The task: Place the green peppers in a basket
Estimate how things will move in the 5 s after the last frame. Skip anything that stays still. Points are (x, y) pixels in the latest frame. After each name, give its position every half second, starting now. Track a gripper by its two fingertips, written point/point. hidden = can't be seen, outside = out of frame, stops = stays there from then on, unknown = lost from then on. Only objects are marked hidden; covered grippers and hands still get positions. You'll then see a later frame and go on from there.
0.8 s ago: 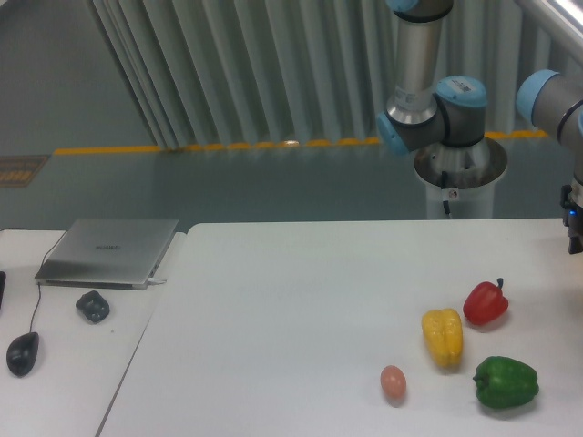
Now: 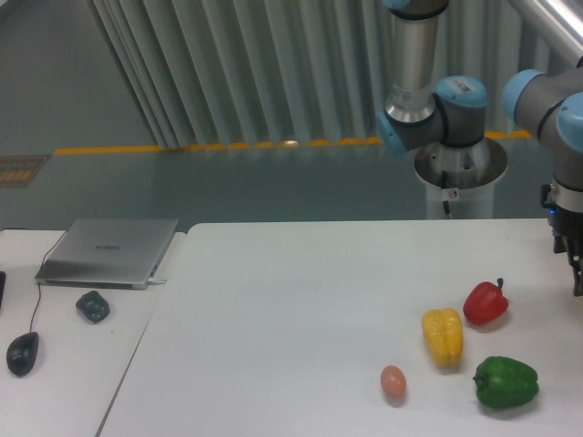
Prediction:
green bell pepper: (506, 382) (506, 382) (506, 382) (506, 382) (506, 382) (506, 382) (506, 382) (506, 385) (508, 382) (534, 354) (574, 315)
black computer mouse: (23, 353) (23, 353) (23, 353) (23, 353) (23, 353) (27, 339) (35, 330) stops
gripper: (578, 292)/(558, 252) (578, 290)/(548, 254) (558, 290)/(521, 258) (543, 327)/(509, 292) (549, 371)/(533, 327) (550, 389)/(533, 344) (525, 397)/(510, 352) (521, 406)/(507, 362) (518, 395)/(511, 374) (542, 369)/(533, 351) outside

